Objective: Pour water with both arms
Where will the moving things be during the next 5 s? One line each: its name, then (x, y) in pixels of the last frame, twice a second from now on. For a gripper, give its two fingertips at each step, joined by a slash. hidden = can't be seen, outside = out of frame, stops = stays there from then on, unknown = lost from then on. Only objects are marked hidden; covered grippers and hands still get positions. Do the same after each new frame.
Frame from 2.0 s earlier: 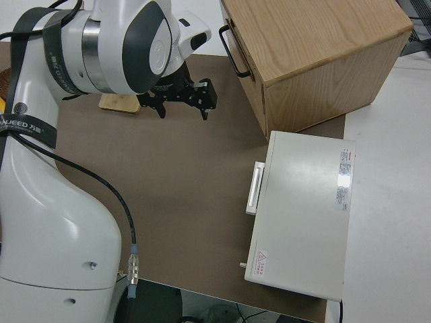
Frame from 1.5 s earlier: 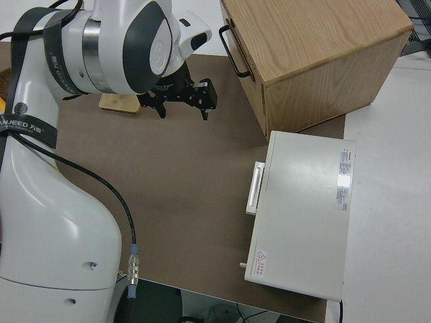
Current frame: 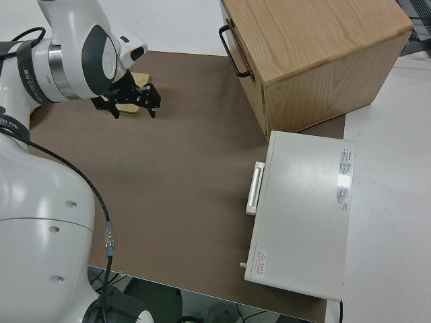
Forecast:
pink mug: hidden hidden hidden hidden hidden (122, 65) (122, 67) (123, 68) (133, 71) (146, 77) (160, 100)
robot's right gripper: (153, 115)/(120, 116) (141, 102)/(111, 104) (140, 89)/(111, 91) (142, 74)/(116, 78) (143, 69)/(118, 76) (136, 66)/(127, 70) (130, 66)/(129, 67) (131, 67)/(129, 67) (139, 65)/(138, 65) (159, 71)/(158, 71) (174, 98)/(173, 98)

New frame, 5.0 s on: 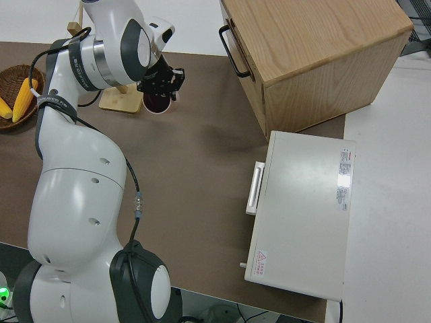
pink mug: (160, 100) (114, 122) (68, 145) (48, 153) (48, 151) (50, 150) (52, 150) stops
robot's left gripper: outside outside outside outside outside outside outside outside outside (5, 171)/outside (24, 177)/(11, 173)
robot's right gripper: (174, 98)/(173, 98) (123, 141)/(122, 141) (74, 160)/(73, 160) (53, 164)/(52, 164) (53, 162)/(52, 161) (57, 161)/(50, 157) (60, 158)/(38, 145) (68, 141)/(43, 127) (116, 123)/(86, 116) (172, 110)/(138, 106) (207, 112)/(169, 108)

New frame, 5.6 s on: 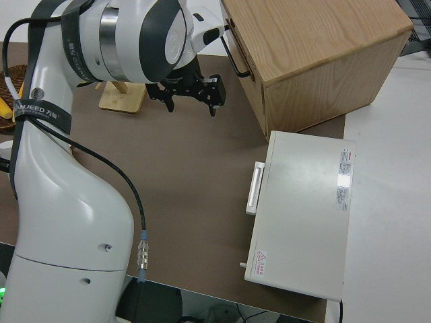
white cup: (10, 155) hidden hidden hidden hidden (22, 148) (22, 148) (22, 147) (21, 147) stops

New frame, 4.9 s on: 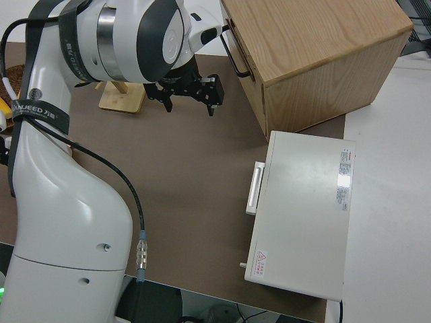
white cup: (20, 147) (14, 146) (8, 144) hidden hidden hidden hidden hidden hidden hidden hidden
robot's left gripper: (27, 173)/(12, 170) (31, 175)/(17, 171) (24, 163)/(10, 162) outside outside outside outside outside outside outside outside

